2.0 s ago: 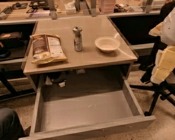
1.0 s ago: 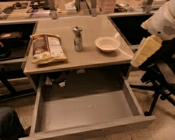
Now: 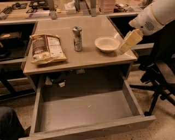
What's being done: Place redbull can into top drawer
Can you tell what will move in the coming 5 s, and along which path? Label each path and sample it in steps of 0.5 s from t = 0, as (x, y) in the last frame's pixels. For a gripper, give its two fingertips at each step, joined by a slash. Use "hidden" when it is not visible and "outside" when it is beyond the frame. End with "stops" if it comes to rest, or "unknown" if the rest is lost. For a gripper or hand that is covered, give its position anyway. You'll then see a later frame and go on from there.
robot gripper: (119, 53)/(130, 24) (116, 54)/(126, 25) (106, 53)/(116, 25) (97, 52)/(108, 24) (92, 50)/(102, 24) (84, 47)/(92, 22) (77, 46)/(84, 22) (76, 46)/(83, 22) (74, 46)/(81, 23) (74, 46)/(80, 25) (73, 44)/(78, 28)

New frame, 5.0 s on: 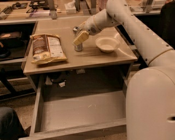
silver Red Bull can: (78, 39) (78, 38) (78, 37) (78, 40) (79, 42) (83, 45) (88, 50) (89, 55) (88, 60) (87, 74) (86, 84)
robot gripper: (73, 44)/(78, 28) (74, 41)/(77, 32) (74, 40)/(77, 33) (74, 42)/(77, 34) (74, 45)/(77, 37) (78, 49)/(82, 40) (81, 53)/(86, 44) (83, 58)/(87, 48) (81, 64)/(86, 54) (79, 76)/(84, 67) (78, 85)/(83, 76)

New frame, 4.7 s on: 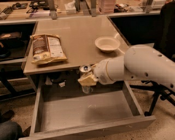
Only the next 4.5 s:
silver Red Bull can: (87, 79) (85, 86) (84, 93) (83, 97) (83, 97) (84, 97) (85, 97) stops
robot gripper: (78, 81)/(84, 71) (77, 87)/(83, 78) (76, 94)/(81, 86) (75, 98)/(81, 91) (76, 97)/(83, 91) (77, 98)/(85, 91) (78, 98)/(86, 92) (78, 99)/(88, 91) (77, 101)/(91, 89) (76, 103)/(94, 87)

